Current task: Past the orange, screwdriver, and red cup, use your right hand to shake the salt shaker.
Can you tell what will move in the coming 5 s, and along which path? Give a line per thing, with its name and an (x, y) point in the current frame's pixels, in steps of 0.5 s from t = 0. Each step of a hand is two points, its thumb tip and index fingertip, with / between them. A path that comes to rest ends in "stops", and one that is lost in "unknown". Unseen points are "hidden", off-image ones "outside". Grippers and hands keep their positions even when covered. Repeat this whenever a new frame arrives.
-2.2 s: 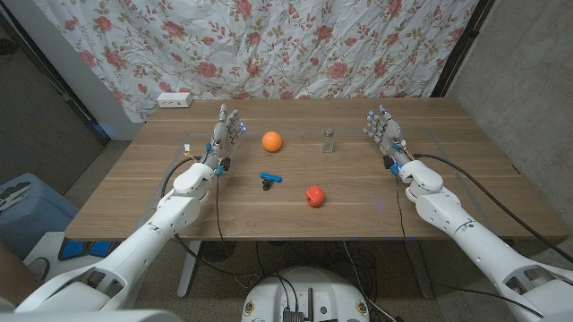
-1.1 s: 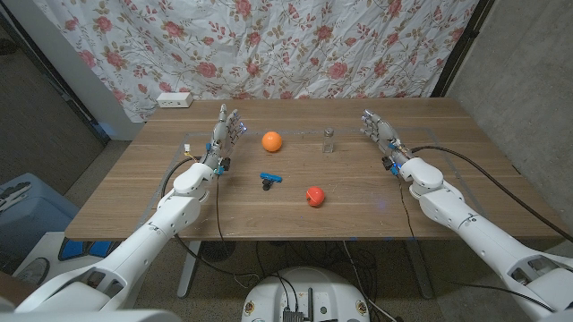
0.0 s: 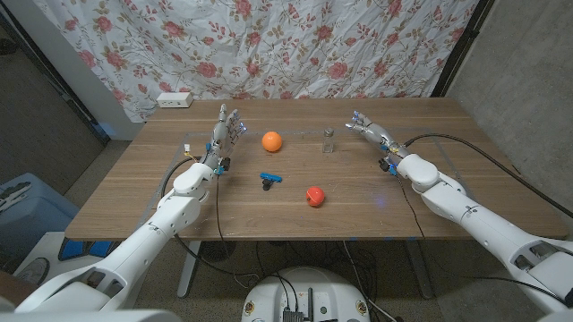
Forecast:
right robot hand: (346, 125)/(355, 113) (340, 130)/(349, 116) (335, 135)/(343, 119) (329, 140)/(338, 123) (327, 144)/(333, 125) (325, 145)/(329, 128) (326, 145)/(327, 131) (328, 145)/(327, 133) (329, 146)/(326, 136) stops

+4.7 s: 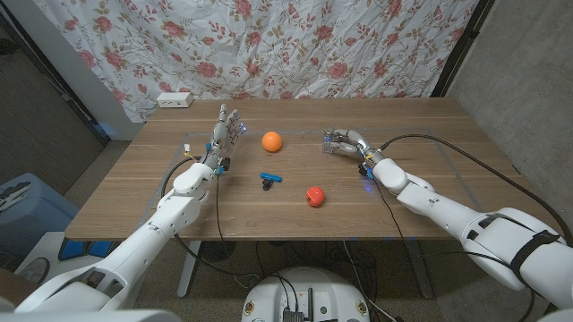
clear glass salt shaker: (328, 141) (328, 142) (328, 140) (329, 136) (329, 131) (327, 123) (326, 119) (324, 114) (322, 111) (319, 109) (317, 110)
right robot hand: (329, 145)/(326, 138) (329, 145)/(326, 139) (330, 143)/(327, 137) (331, 140)/(328, 132) (330, 134)/(328, 126) (328, 131)/(325, 121) (326, 127)/(324, 116) (325, 122)/(323, 111) (324, 119)/(322, 106) (322, 116)/(318, 103) (321, 117)/(316, 103)

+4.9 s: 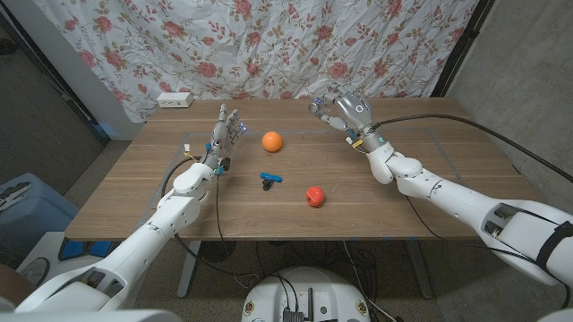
clear glass salt shaker: (317, 109) (318, 112) (320, 116) (321, 117) (321, 114) (322, 110) (323, 106) (325, 105) (323, 111) (320, 119) (318, 128)
right robot hand: (321, 116)/(316, 102) (322, 118)/(317, 105) (324, 119)/(319, 109) (325, 120)/(320, 111) (326, 117)/(321, 107) (327, 114)/(322, 103) (328, 110)/(323, 98) (330, 108)/(325, 97) (328, 113)/(321, 103) (326, 120)/(318, 111) (324, 128)/(316, 120)

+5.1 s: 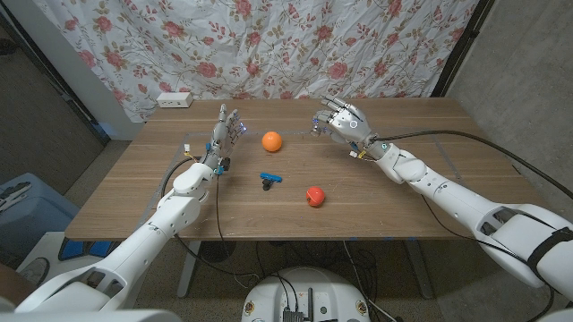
clear glass salt shaker: (318, 130) (318, 134) (320, 126) (323, 112) (326, 102) (325, 103) (322, 113) (319, 125) (318, 129) (318, 123) (320, 112)
right robot hand: (323, 130)/(315, 122) (323, 134)/(314, 126) (326, 126)/(317, 118) (328, 113)/(321, 103) (332, 102)/(325, 93) (331, 104)/(325, 94) (328, 114)/(321, 105) (325, 125)/(318, 116) (324, 129)/(316, 121) (323, 124)/(317, 115) (325, 113)/(319, 104)

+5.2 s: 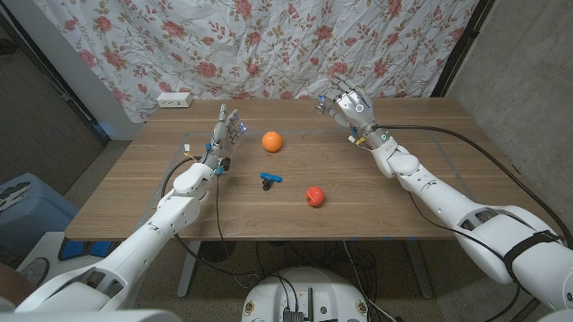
clear glass salt shaker: (321, 107) (326, 99) (327, 102) (320, 111) (313, 122) (312, 129) (312, 124) (318, 114) (324, 104) (326, 96) (327, 88)
right robot hand: (327, 109)/(321, 99) (332, 102)/(327, 91) (332, 105)/(326, 94) (324, 114)/(319, 103) (319, 123)/(312, 114) (318, 131)/(311, 121) (319, 126)/(312, 116) (324, 117)/(318, 106) (330, 107)/(323, 96) (332, 100)/(327, 88) (333, 93)/(328, 80)

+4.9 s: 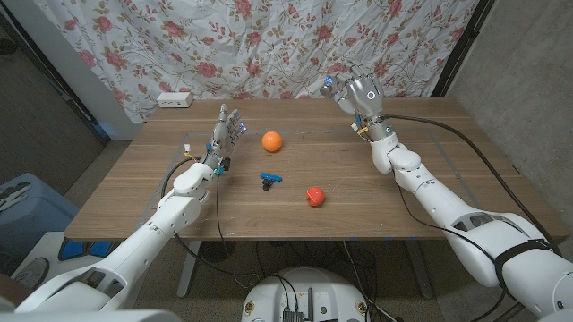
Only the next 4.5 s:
clear glass salt shaker: (327, 89) (328, 82) (328, 84) (328, 85) (328, 87) (329, 92) (329, 97) (327, 106) (326, 115) (325, 122)
right robot hand: (333, 94)/(328, 81) (330, 89)/(329, 75) (330, 90)/(329, 76) (330, 92)/(330, 78) (330, 94)/(330, 80) (332, 97)/(331, 85) (333, 100)/(331, 90) (331, 108)/(329, 100) (329, 117)/(327, 110) (328, 125)/(325, 117)

